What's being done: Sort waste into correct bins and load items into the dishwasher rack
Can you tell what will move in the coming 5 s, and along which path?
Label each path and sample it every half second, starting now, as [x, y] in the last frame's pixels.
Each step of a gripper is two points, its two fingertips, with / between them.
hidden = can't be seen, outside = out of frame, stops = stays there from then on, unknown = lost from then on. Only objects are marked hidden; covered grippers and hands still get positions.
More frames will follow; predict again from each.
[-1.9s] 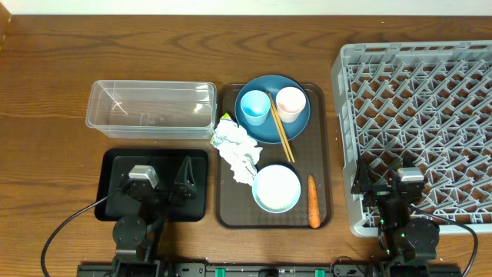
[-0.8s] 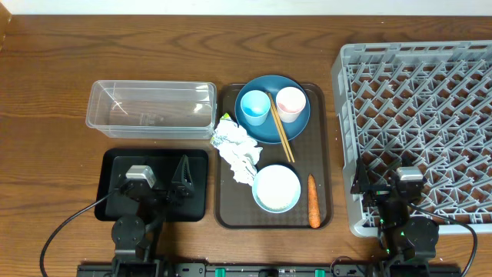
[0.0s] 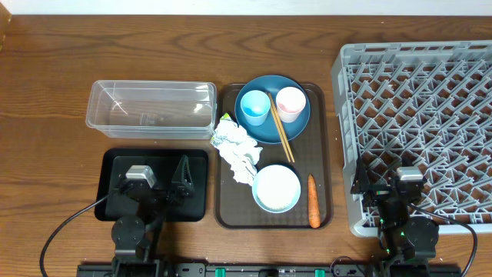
left gripper: [146, 158]/[185, 156] [146, 158]/[185, 156] [146, 158]/[185, 156] [165, 158]/[200, 164] [172, 159]/[205, 167] [176, 160]/[208, 169] [181, 161]/[211, 171] [196, 168]/[218, 180] [187, 167]/[207, 180] [167, 149]/[180, 172] [194, 131]/[198, 160]

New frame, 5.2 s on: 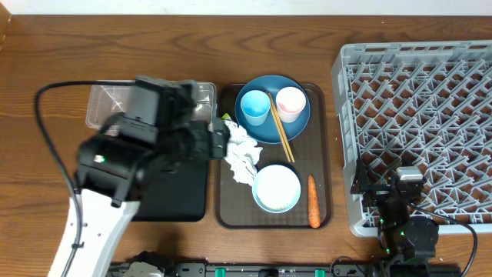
crumpled white napkin: [237, 150] [237, 150] [237, 150] [237, 150] [237, 150] [237, 150] hidden hidden hidden hidden [176, 111]
left gripper: [218, 125]/[218, 155] [247, 137]/[246, 166] [248, 139]/[248, 168] [246, 139]/[244, 169] [244, 144]/[231, 172] [248, 149]/[237, 169] [247, 154]/[242, 162] [243, 147]/[239, 155] [213, 129]/[210, 137] [180, 109]/[179, 119] [183, 112]/[184, 129]

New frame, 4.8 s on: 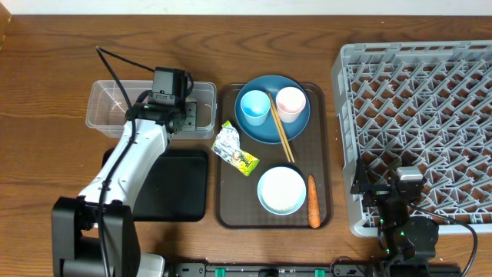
yellow-green foil wrapper: [234, 149] [234, 149] [234, 149] [234, 149] [239, 143] [238, 143] [238, 143] [239, 142] [239, 143] [234, 146] [207, 156]
left gripper: [181, 109]/[180, 120] [187, 117]/[191, 143] [214, 128]/[216, 154] [241, 138]/[241, 165] [240, 143]/[239, 156] [238, 143]/[236, 155] [238, 139]/[236, 157] [239, 140]/[237, 154] [238, 144]/[237, 150] [234, 147]/[232, 153] [208, 156]/[206, 162]

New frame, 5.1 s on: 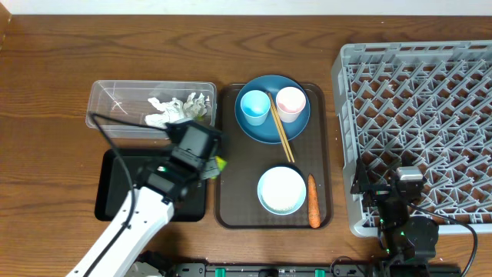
yellow-green foil wrapper: [201, 158] [166, 175] [166, 180] stops
light blue bowl of rice: [281, 190] [281, 190] [281, 190] [281, 190] [281, 190] [281, 190] [281, 190] [281, 190] [277, 194] [271, 192] [264, 191]
left gripper: [201, 158]/[199, 164] [168, 172]/[167, 178] [183, 161]/[185, 179] [208, 166]/[210, 189] [231, 174]/[232, 198] [249, 177]/[247, 201] [256, 177]/[253, 202] [264, 182]/[260, 205] [257, 189]/[253, 201] [253, 187]/[249, 199] [248, 186]/[244, 197]

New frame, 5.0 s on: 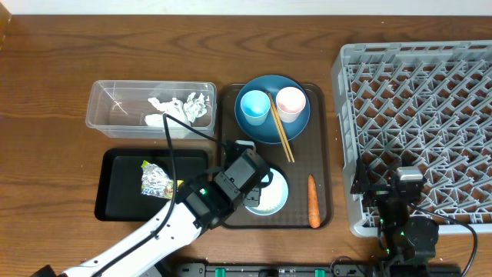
light blue bowl of rice: [264, 191] [257, 190] [250, 189] [247, 188] stops
left gripper: [248, 186]/[244, 197] [245, 184]/[240, 197] [242, 181]/[236, 197] [250, 183]/[244, 201] [267, 187]/[261, 207] [277, 189]/[271, 210] [273, 188]/[267, 208] stops

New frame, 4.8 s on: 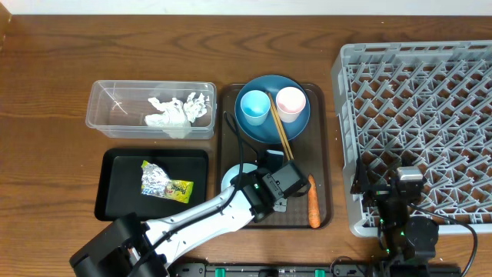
light blue bowl of rice: [245, 187] [245, 187] [245, 187] [245, 187] [244, 187] [240, 186] [233, 179] [226, 173] [231, 177] [236, 180] [239, 182]
left gripper: [271, 186]/[266, 205] [271, 186]/[266, 205] [271, 186]/[266, 205] [271, 187]/[266, 204] [268, 191]/[265, 201] [264, 192]/[262, 198] [257, 187]/[255, 193] [243, 179]/[240, 186] [229, 175]/[226, 184] [216, 171]/[211, 183] [191, 163]/[186, 178]

